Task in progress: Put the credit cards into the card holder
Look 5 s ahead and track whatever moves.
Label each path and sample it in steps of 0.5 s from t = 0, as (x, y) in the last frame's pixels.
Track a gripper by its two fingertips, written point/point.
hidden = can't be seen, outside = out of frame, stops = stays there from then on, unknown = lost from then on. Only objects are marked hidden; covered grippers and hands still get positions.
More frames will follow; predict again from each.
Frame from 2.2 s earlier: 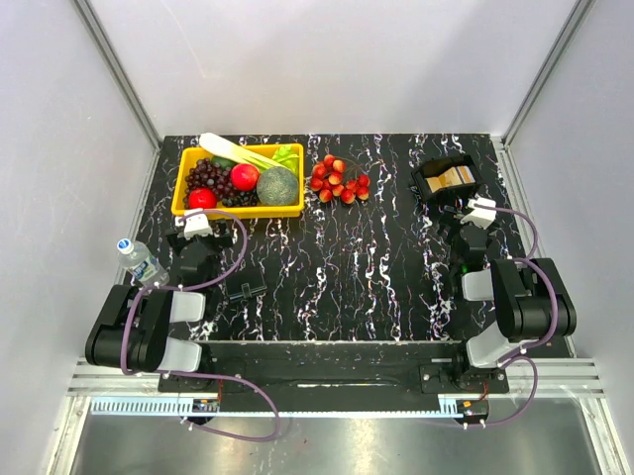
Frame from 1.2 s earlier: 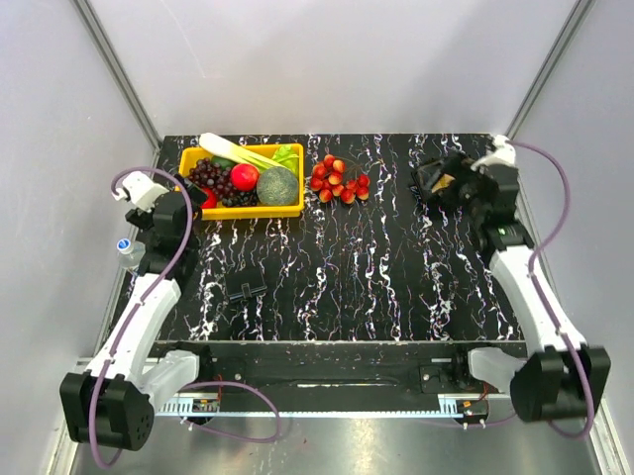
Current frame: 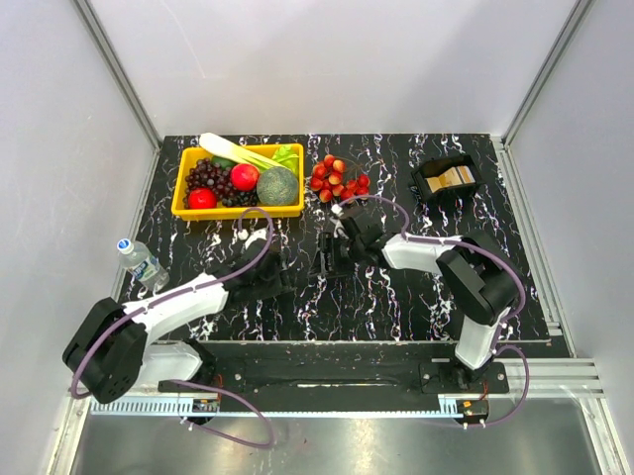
black leather card holder: (272, 279) (269, 270) (278, 268) (305, 247) (333, 225) (334, 266) (323, 278) (332, 272) stops
left gripper: (280, 263)/(289, 289) (262, 252)/(269, 274) (268, 259)/(275, 278) (274, 253)/(283, 275) (279, 248)/(290, 272) (268, 243)/(283, 270) (258, 243)/(275, 269) (306, 239)/(303, 269) (337, 249)/(319, 279) (346, 256)/(321, 281) (347, 260)/(321, 281)
right gripper: (311, 274)/(322, 237) (308, 270)/(326, 235) (292, 266)/(313, 237) (312, 254)/(321, 229) (332, 241)/(330, 220) (331, 275)/(321, 262) (324, 290)/(314, 269) (353, 271)/(356, 238) (354, 271)/(356, 242) (348, 270)/(352, 243) (344, 270)/(349, 243)

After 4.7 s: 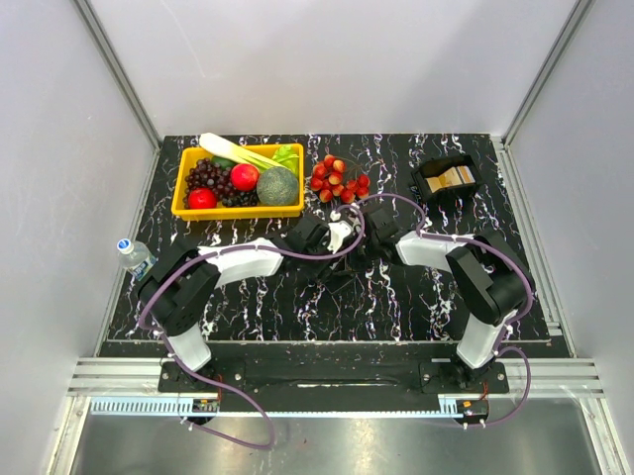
left gripper: (348, 258)/(320, 281) (346, 262)/(322, 280) (320, 279)/(309, 295) (325, 275)/(313, 294) (335, 269)/(319, 291) (342, 269)/(327, 290) (338, 272)/(323, 290) (327, 285)/(311, 310) (316, 288)/(305, 319) (324, 266)/(321, 300) (356, 250)/(347, 285)
right gripper: (345, 269)/(350, 243) (343, 270)/(349, 243) (330, 272)/(343, 241) (328, 271)/(343, 240) (329, 271)/(343, 240) (329, 271)/(343, 240) (329, 270)/(343, 240) (332, 268)/(343, 238) (354, 245)/(364, 214) (403, 192)/(413, 165) (419, 181)/(425, 161)

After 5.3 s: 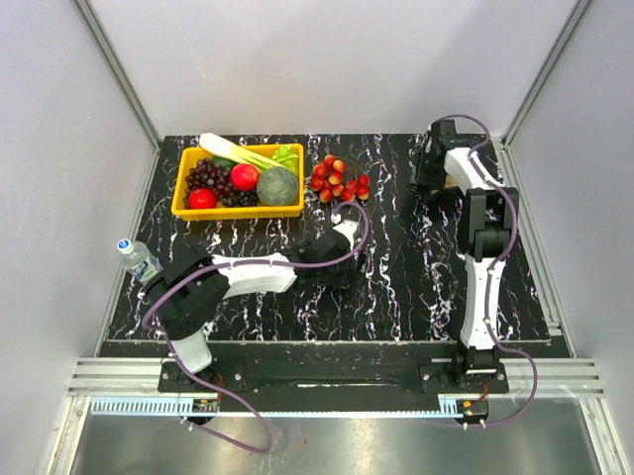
black leather card holder: (333, 272) (319, 274) (305, 275) (291, 277) stops
black card box: (447, 179) (432, 201) (417, 222) (403, 244) stops
gold credit card: (444, 180) (429, 201) (414, 223) (399, 244) stops
left gripper: (363, 255)/(347, 285) (355, 249)/(341, 279) (347, 244)/(334, 273) (339, 238)/(328, 267) (370, 219)/(361, 251) stops
right gripper: (415, 190)/(420, 173) (406, 201)/(411, 180) (396, 213)/(402, 187) (387, 224)/(393, 194) (404, 226)/(408, 196) (408, 234)/(410, 206) (406, 236)/(406, 209) (401, 237)/(399, 213) (401, 237)/(399, 220) (403, 235)/(400, 222) (406, 234)/(401, 222)

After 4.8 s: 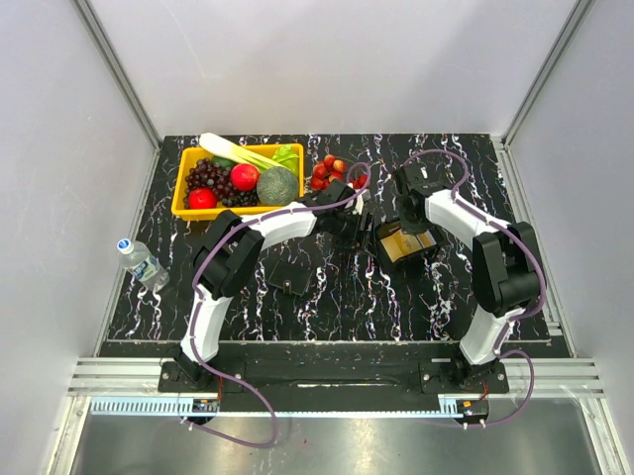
right gripper: (406, 234)/(401, 222) (405, 234)/(401, 222) (405, 234)/(400, 223) (402, 232)/(398, 221) (396, 232)/(392, 218) (392, 235)/(388, 219) (388, 237)/(385, 219) (386, 237)/(383, 218) (382, 238)/(380, 217) stops

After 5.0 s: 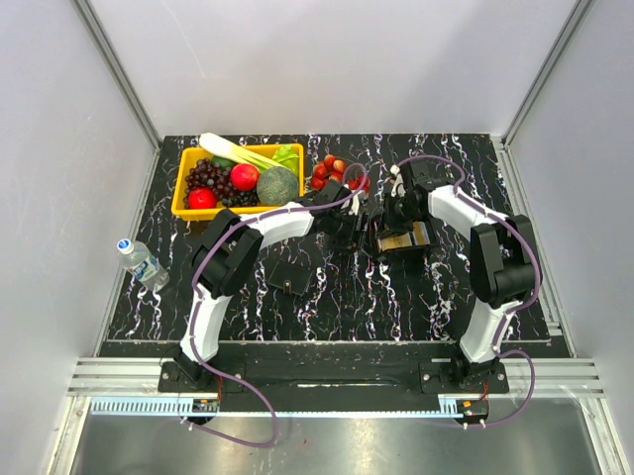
gold credit card: (395, 238) (394, 238) (394, 238) (394, 238) (393, 238) (392, 238) (390, 237) (390, 237) (388, 236) (384, 234) (380, 233)

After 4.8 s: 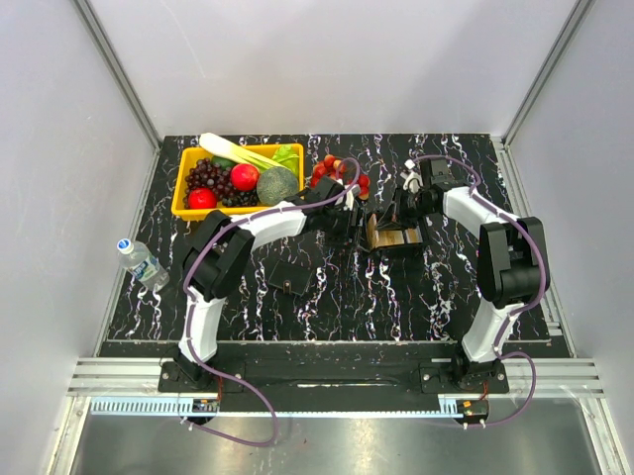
black leather card holder: (290, 277) (290, 277) (290, 277) (290, 277) (290, 277) (290, 277) (290, 277) (290, 277) (295, 276) (300, 276) (303, 275)
gold credit card: (380, 233) (379, 233) (378, 234) (378, 234) (379, 233) (379, 232) (386, 218) (357, 222) (338, 239) (331, 252) (330, 256)
left gripper: (360, 214)/(354, 246) (359, 214)/(353, 246) (357, 214)/(351, 247) (354, 214)/(349, 246) (354, 214)/(348, 246) (352, 213)/(347, 247) (342, 204)/(339, 238) (304, 225)/(301, 253) (288, 247)/(290, 270) (286, 255)/(292, 276) (286, 257)/(293, 277)
right gripper: (376, 229)/(386, 215) (373, 230)/(385, 216) (376, 232)/(385, 219) (376, 231)/(380, 220) (378, 231)/(379, 220) (380, 229)/(380, 219) (389, 220)/(386, 211) (360, 225)/(360, 216) (340, 242)/(341, 233) (333, 253)/(334, 246) (332, 257)/(333, 249)

